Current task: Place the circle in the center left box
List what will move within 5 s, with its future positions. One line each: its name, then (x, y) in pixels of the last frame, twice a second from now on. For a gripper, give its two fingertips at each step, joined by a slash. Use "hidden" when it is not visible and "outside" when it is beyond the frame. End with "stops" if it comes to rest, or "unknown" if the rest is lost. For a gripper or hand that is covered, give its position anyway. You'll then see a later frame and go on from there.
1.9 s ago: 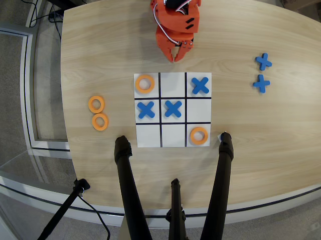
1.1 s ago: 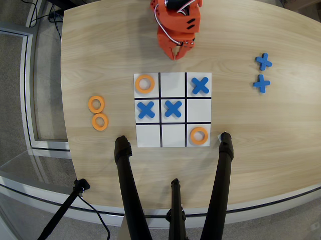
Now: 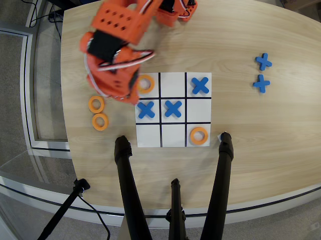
gripper: (116, 95)/(130, 101) (97, 102)/(109, 109) (101, 101)/(112, 107) (102, 99)/(112, 105) (103, 97)/(113, 103) (101, 96)/(112, 102) (100, 104)/(111, 110) (103, 102)/(113, 109) (103, 99)/(111, 104) (107, 93)/(108, 94) (124, 103)/(125, 104)

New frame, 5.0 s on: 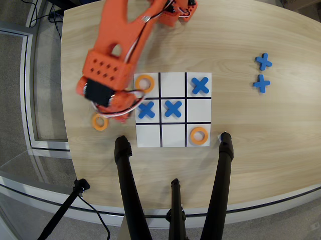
orange ring: hidden (198, 93) (200, 107) stops
gripper: (124, 103)/(125, 104) (193, 95)/(195, 96) (208, 106)/(209, 107) (206, 111)/(208, 111) (205, 108)/(207, 109) (205, 108)/(207, 109) (209, 112)/(216, 113) (182, 74)/(191, 75) (174, 60)/(181, 61) (173, 59)/(176, 59) (174, 56)/(174, 56)

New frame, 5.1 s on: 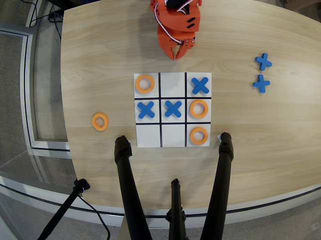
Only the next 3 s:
gripper: (174, 55)/(174, 55) (174, 55)/(174, 55) (155, 50)/(155, 50) (130, 6)/(130, 6) (129, 9)/(129, 9) stops

